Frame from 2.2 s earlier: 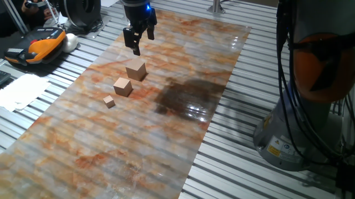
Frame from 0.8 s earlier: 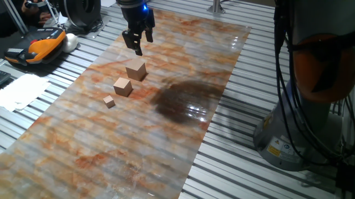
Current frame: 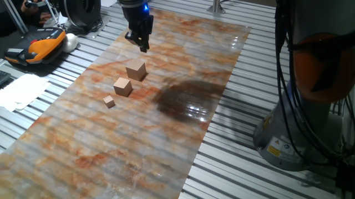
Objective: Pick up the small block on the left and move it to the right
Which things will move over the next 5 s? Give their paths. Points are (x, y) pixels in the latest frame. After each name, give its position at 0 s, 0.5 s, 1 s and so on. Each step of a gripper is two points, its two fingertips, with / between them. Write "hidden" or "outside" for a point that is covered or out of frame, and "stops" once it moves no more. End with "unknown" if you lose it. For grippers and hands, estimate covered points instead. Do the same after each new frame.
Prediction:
gripper: (144, 51)/(146, 49) (145, 49)/(145, 49) (145, 49)/(145, 49) (143, 46)/(143, 46) (136, 39)/(136, 39) (130, 47)/(131, 46) (130, 53)/(131, 52) (130, 56)/(131, 55) (130, 56)/(131, 55) (130, 56)/(132, 55) (125, 60)/(131, 54)

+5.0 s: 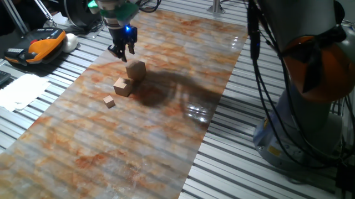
large wooden cube: (136, 70) (136, 70) (136, 70) (136, 70) (136, 70) (135, 71) (131, 70) (126, 69) (122, 76) (122, 77) (119, 78)
gripper: (125, 60)/(131, 54) (121, 65)/(132, 55) (125, 69)/(135, 59) (127, 70)/(137, 60) (127, 71)/(137, 61) (128, 71)/(136, 63) (126, 69)/(134, 61) (118, 68)/(128, 60) (114, 75)/(125, 67) stops

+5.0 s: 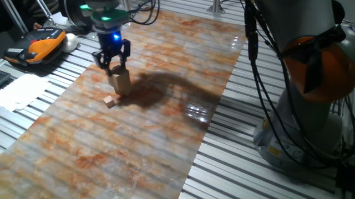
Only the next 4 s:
large wooden cube: (119, 78) (113, 85) (107, 98) (105, 105) (104, 109) (105, 112) (105, 112) (106, 113) (106, 114)
gripper: (111, 74)/(123, 68) (101, 82)/(115, 76) (96, 93)/(111, 88) (95, 102)/(110, 97) (94, 107)/(110, 102) (95, 108)/(110, 103) stops

